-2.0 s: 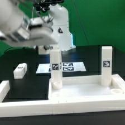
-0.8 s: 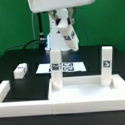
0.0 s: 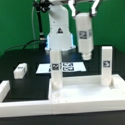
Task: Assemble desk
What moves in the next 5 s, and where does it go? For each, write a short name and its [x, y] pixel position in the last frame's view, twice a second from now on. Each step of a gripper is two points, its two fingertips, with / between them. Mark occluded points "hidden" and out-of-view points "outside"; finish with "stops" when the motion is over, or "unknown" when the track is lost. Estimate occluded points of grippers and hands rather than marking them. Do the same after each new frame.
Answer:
white desk leg: [85, 36] [122, 37] [115, 46] [113, 51] [113, 61] [118, 67] [120, 68] [119, 68] [118, 70] [119, 72] [119, 72]
gripper: [75, 18]/[86, 17] [115, 19]/outside [110, 26]/[122, 24] [108, 30]/[121, 28] [108, 42]/[120, 41] [113, 48]/outside [115, 48]/outside [115, 48]/outside [114, 50]/outside [115, 54]/outside [114, 54]/outside

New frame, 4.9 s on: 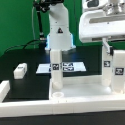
white desk leg: [119, 72] [121, 72] [121, 72] [121, 72] [121, 72] [121, 72] [121, 72] [121, 72] [120, 72] [116, 73] [117, 73]
gripper: [114, 54]/outside [108, 54]/outside [107, 54]/outside [106, 49]/outside [107, 41]/outside [111, 45]/outside [114, 57]/outside [119, 59]/outside [114, 60]/outside [108, 60]/[115, 61] [108, 59]/[116, 61]

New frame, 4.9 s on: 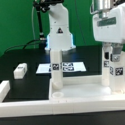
white desk leg: [117, 73] [117, 73] [120, 71] [120, 71] [120, 71] [120, 71] [120, 71] [120, 71] [117, 71] [117, 71] [118, 72]
gripper: [110, 59]/[115, 61] [106, 60]/[119, 61] [112, 63]/outside [106, 59]/outside [111, 58]/outside [108, 54]/outside [105, 57]/outside [106, 62]/outside [112, 61]/[123, 61] [110, 62]/[122, 62] [112, 62]/[122, 64]

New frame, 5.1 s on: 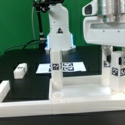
gripper: [112, 62]/[122, 64] [113, 62]/[116, 65] [112, 62]/[117, 65] [111, 61]/[118, 66] [113, 62]/[122, 66] [110, 65]/outside [108, 65]/outside [108, 66]/outside [114, 66]/outside [112, 65]/[120, 67] [114, 65]/[117, 68]

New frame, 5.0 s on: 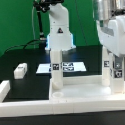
white desk leg: [117, 74] [118, 74] [118, 74] [118, 74] [118, 74] [119, 74] [119, 74] [119, 74] [120, 74] [119, 74] [119, 74]
gripper: [114, 65]/[117, 68] [108, 65]/outside [105, 65]/outside [99, 61]/[122, 57] [109, 59]/[111, 59] [120, 55]/[120, 55] [110, 55]/outside [110, 63]/outside [114, 66]/outside [112, 66]/[124, 67] [115, 64]/[121, 67]

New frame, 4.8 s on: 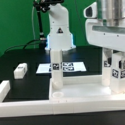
gripper: [113, 65]/[122, 67] [117, 63]/[119, 67] [116, 63]/[124, 69] [112, 65]/outside [111, 64]/outside [116, 64]/outside [113, 67]/[114, 67] [111, 66]/[114, 66] [110, 61]/outside [112, 63]/outside [114, 64]/outside

